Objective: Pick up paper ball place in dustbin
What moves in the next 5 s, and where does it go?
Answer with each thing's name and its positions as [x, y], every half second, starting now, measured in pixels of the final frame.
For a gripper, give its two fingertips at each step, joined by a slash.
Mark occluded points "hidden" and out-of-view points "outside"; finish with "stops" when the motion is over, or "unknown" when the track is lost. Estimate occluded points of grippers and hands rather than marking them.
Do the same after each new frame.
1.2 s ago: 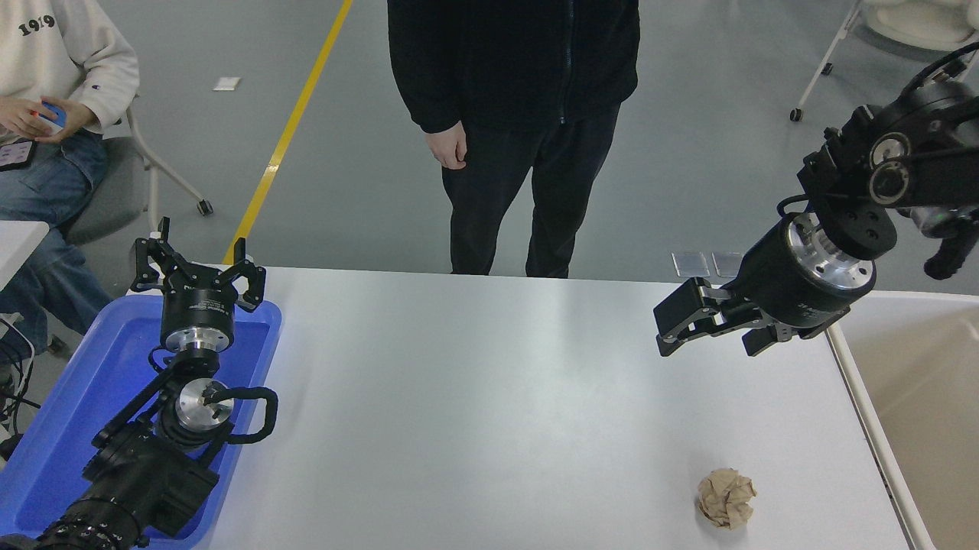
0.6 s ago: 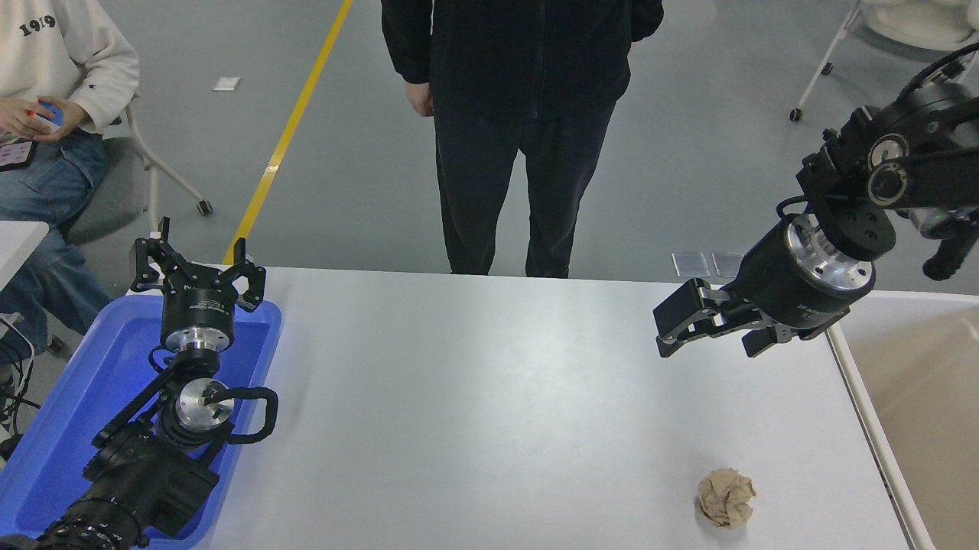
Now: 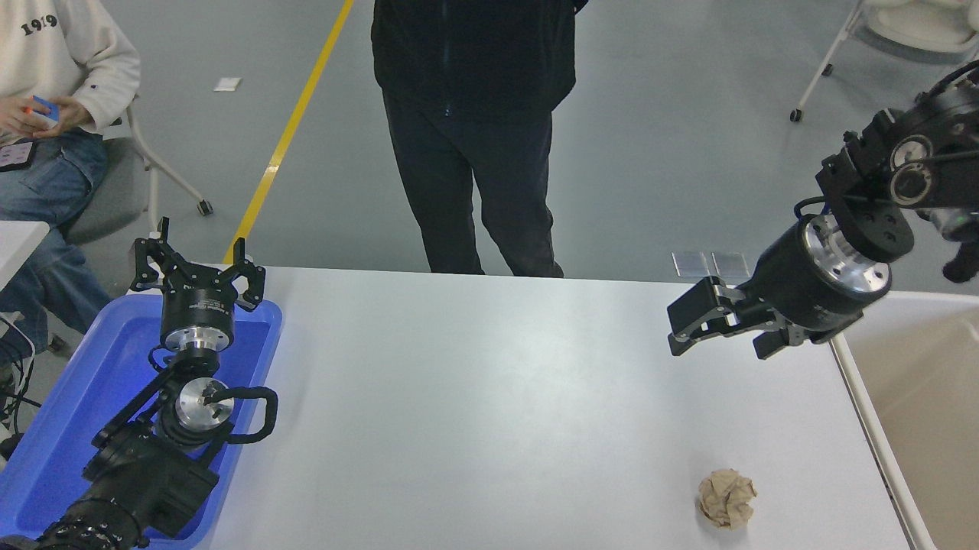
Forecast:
crumpled brown paper ball: [727, 498] [727, 498] [727, 498] [727, 498] [726, 498] [727, 500] [744, 496] [793, 461] [841, 381] [877, 322] [911, 265]
right gripper: [676, 350]/[762, 353] [715, 400]/[791, 409] [718, 445]/[788, 453] [716, 484]/[781, 489] [708, 498]/[770, 502] [705, 496]/[759, 500] [727, 487]/[759, 492] [775, 450]/[808, 456] [821, 370]/[858, 375] [855, 313]/[894, 317] [891, 253]/[929, 260]

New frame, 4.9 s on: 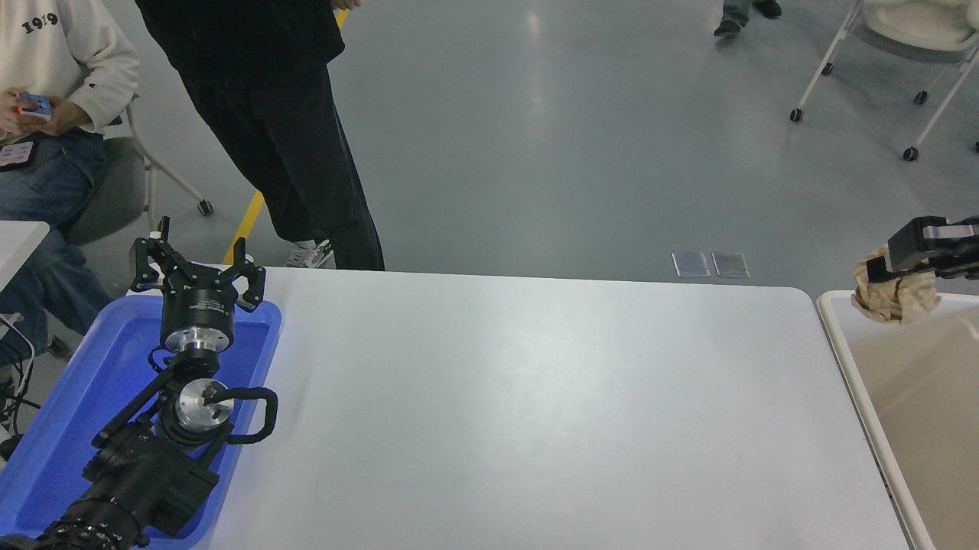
crumpled brown paper ball: [895, 286] [958, 203] hidden hidden hidden hidden [951, 408] [941, 416] hidden hidden hidden
right gripper: [873, 275]/[913, 281] [942, 188]/[977, 196] outside outside outside outside [964, 389]/[946, 425] [956, 396]/[936, 434] [953, 362]/[938, 419] [909, 255]/[901, 320] [827, 168]/[813, 236]

